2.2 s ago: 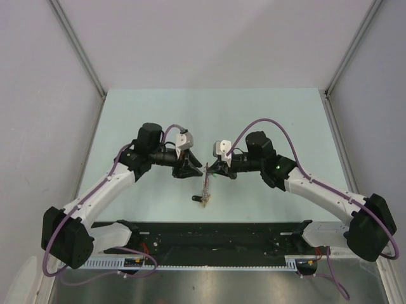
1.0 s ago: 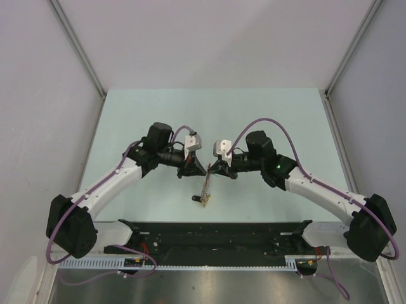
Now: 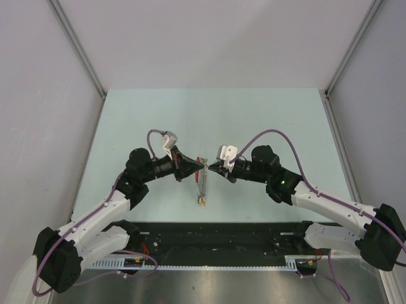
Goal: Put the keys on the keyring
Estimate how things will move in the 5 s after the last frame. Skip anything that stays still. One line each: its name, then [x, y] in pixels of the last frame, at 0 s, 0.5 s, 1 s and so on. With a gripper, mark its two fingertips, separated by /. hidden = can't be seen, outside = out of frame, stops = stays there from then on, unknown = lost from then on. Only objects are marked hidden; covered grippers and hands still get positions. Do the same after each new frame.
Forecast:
red-handled metal keyring with tagged keys: [202, 178] [204, 170] [205, 171] [203, 173] [202, 172] [202, 173] [200, 175] [206, 182] stops
robot's left gripper: [203, 164]/[203, 164] [201, 159]/[201, 159] [201, 159]/[201, 159] [201, 160]/[201, 160] [201, 160]/[201, 160] [201, 160]/[201, 160] [198, 161]/[198, 161] [189, 154]/[194, 159] [198, 163]/[199, 170] [202, 169]/[202, 175] [205, 172]/[205, 176]
robot's right gripper: [209, 168]/[209, 167] [209, 169]/[211, 164] [208, 165]/[211, 158] [207, 165]/[210, 159] [205, 163]/[208, 158] [206, 162]/[206, 162] [202, 166]/[202, 166] [207, 168]/[207, 168] stops

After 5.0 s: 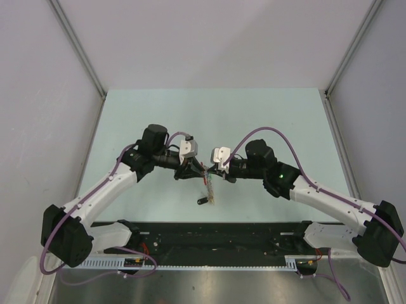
red-handled metal keyring with tagged keys: [209, 183] [208, 184] [208, 183] [208, 180] [208, 176] [210, 173] [212, 176] [211, 180] [210, 181] [209, 183] [210, 179]
robot's left gripper: [205, 172]/[205, 176] [206, 175]/[206, 175] [207, 172]/[207, 172] [205, 167]/[205, 167] [204, 161]/[204, 161] [204, 156]/[205, 156] [194, 145]/[200, 155] [200, 157]/[203, 170] [207, 166]/[207, 174] [208, 173]/[208, 174] [208, 169]/[208, 169]
robot's right gripper: [207, 171]/[207, 171] [207, 172]/[207, 172] [211, 170]/[211, 170] [210, 170]/[210, 170] [207, 168]/[207, 168] [207, 163]/[207, 163] [213, 163]/[213, 163] [213, 167]/[213, 167] stops

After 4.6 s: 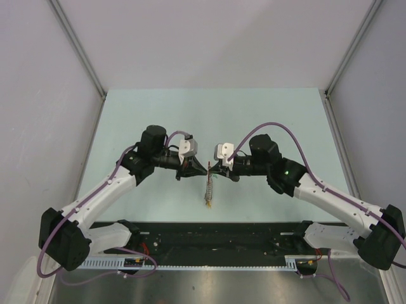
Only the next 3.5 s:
red-handled metal keyring with tagged keys: [209, 184] [210, 178] [208, 178] [226, 147] [253, 131] [261, 155] stops
robot's left gripper: [207, 173]/[207, 173] [207, 167]/[207, 167] [205, 156]/[207, 159] [170, 132]/[188, 142] [133, 143]/[157, 146] [118, 162]/[141, 162] [108, 168]/[132, 164] [107, 169]/[131, 163]
robot's right gripper: [209, 170]/[209, 170] [212, 168]/[212, 168] [211, 165]/[211, 165] [227, 134]/[227, 134] [254, 123]/[254, 123] [261, 166]/[269, 165] [284, 148]/[307, 150] [308, 148]/[331, 154]

